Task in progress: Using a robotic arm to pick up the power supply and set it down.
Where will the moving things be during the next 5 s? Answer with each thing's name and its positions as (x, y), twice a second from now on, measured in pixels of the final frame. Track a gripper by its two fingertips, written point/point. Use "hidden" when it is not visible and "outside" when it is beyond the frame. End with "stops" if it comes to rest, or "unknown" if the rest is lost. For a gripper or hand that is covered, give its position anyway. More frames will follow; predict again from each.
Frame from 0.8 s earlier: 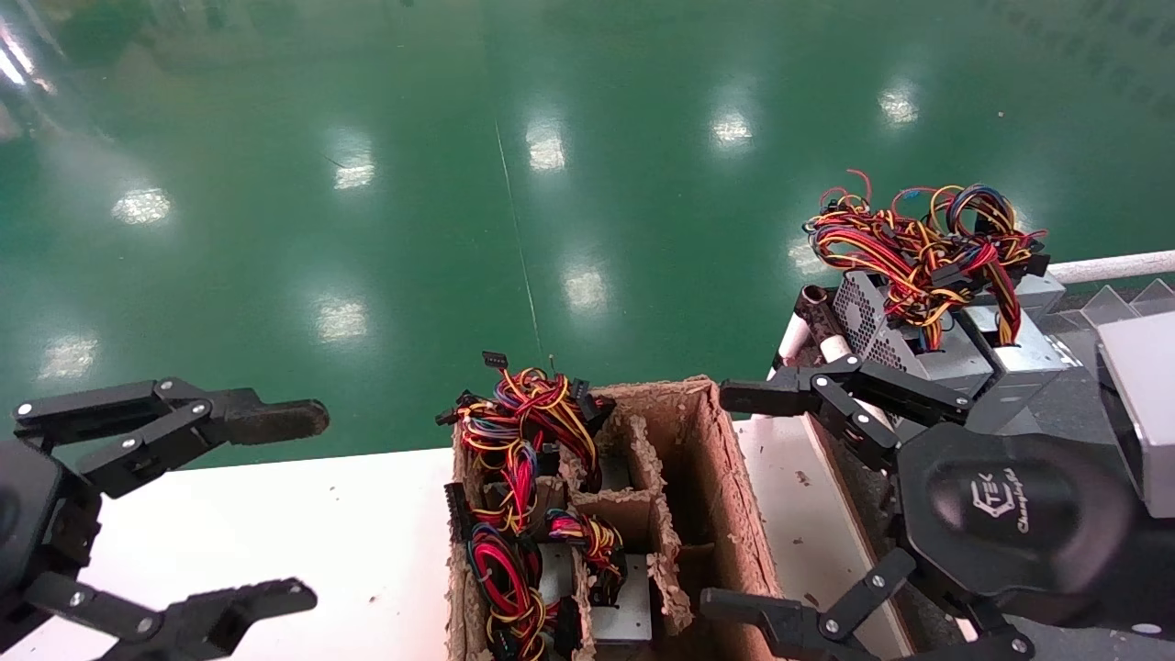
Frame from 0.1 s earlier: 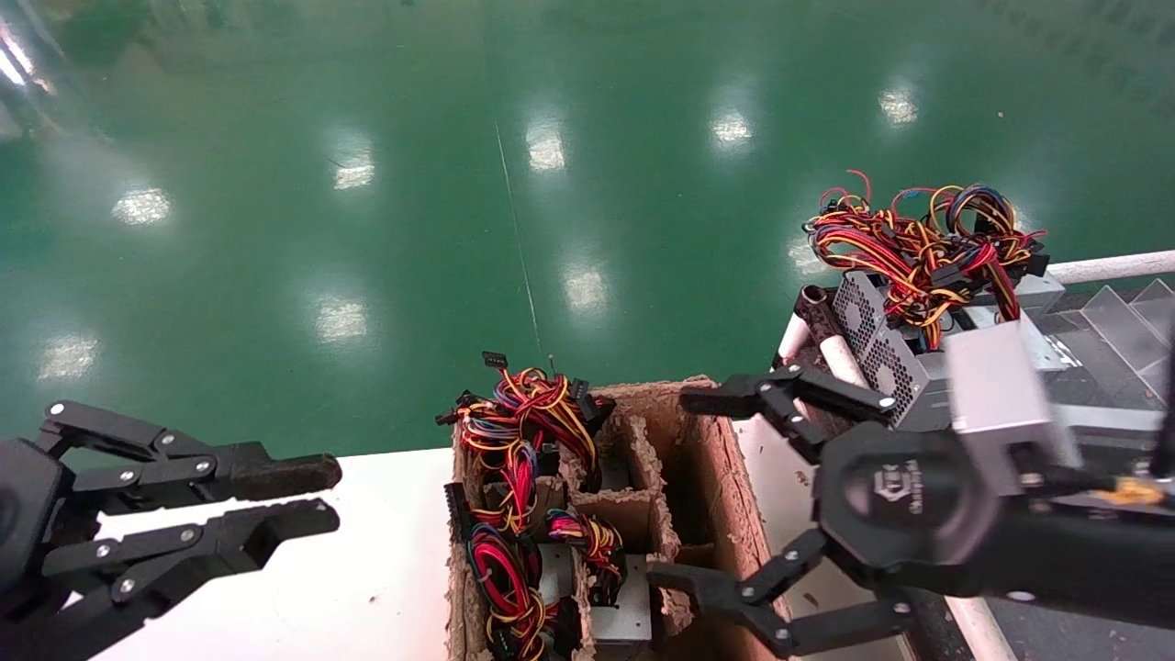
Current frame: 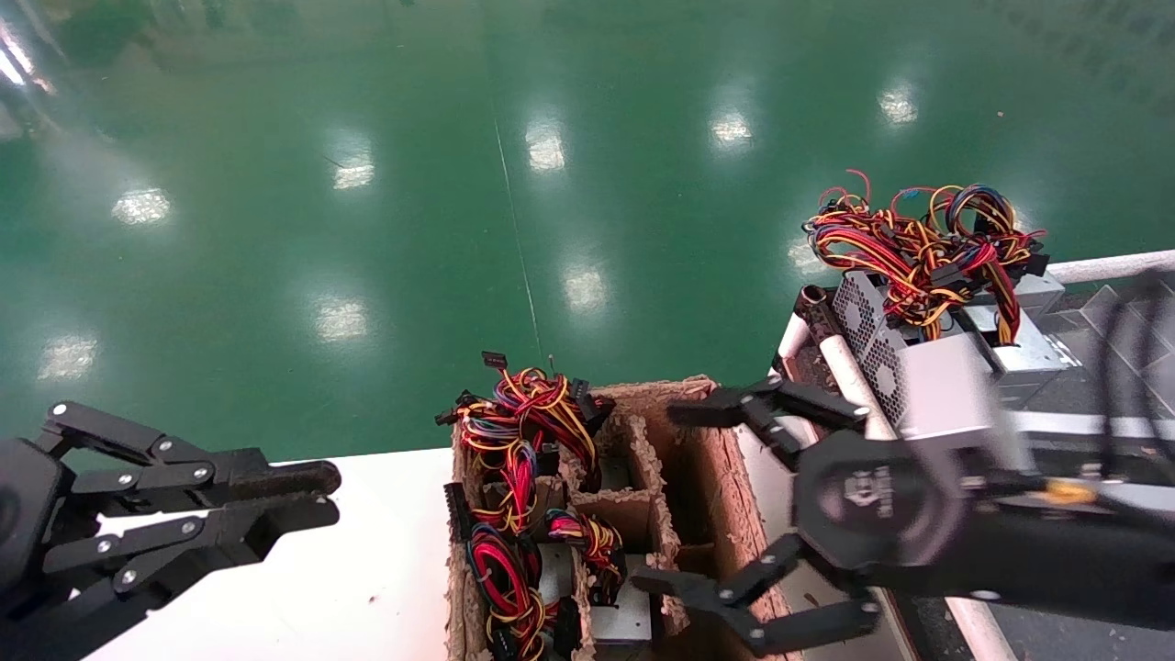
gray power supply with colored cables: (611, 586) (611, 586) (611, 586) (613, 588) (617, 583) (628, 552) (785, 362) (980, 132) (1117, 176) (1136, 366) (1106, 431)
robot's left gripper: (268, 549)/(275, 496) (273, 527)/(275, 514) (272, 534)/(275, 509) (258, 576)/(273, 474) (221, 641)/(256, 433) outside/(241, 417) stops
robot's right gripper: (637, 580)/(661, 452) (579, 616)/(607, 513) (564, 588)/(593, 506) (562, 569)/(580, 518) (570, 553)/(577, 535) (590, 463)/(596, 451) (750, 157)/(758, 145) outside outside outside outside

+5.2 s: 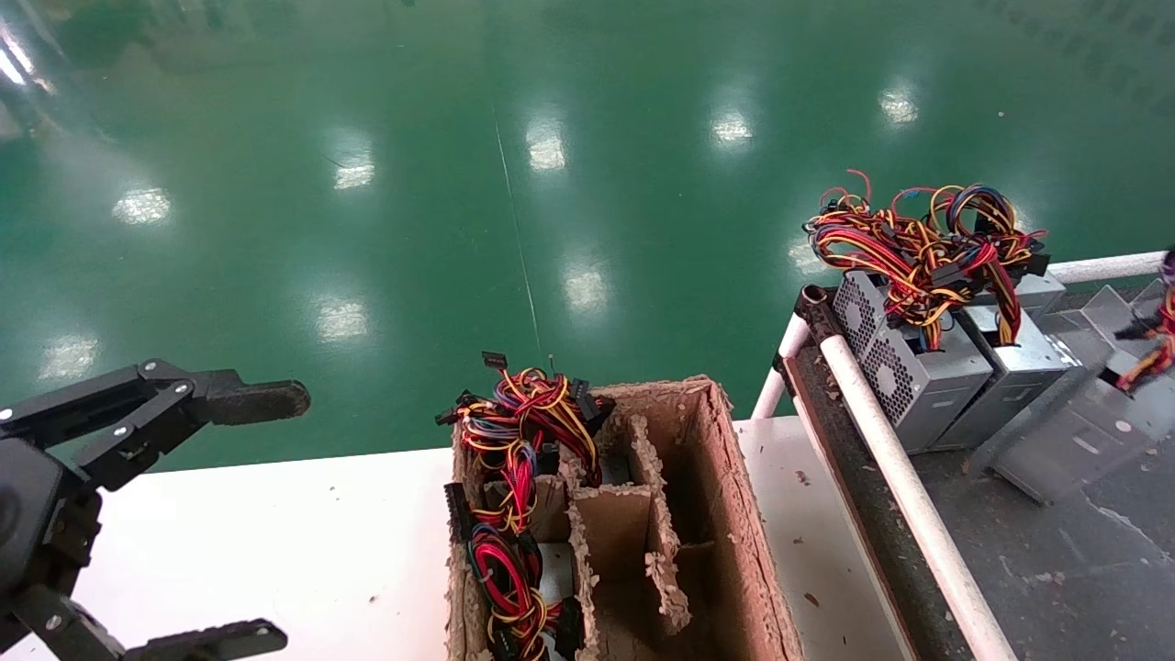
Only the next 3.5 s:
gray power supply with colored cables: (1089, 419) (1072, 351) (1058, 346) (1052, 356) stops
robot's right gripper: outside (1127, 229)/(1137, 221) (1097, 212)/(1107, 203) (1065, 206)/(1088, 187) (940, 267)/(980, 222) (840, 349)/(880, 273) (761, 454)/(788, 345) (709, 598)/(720, 433)

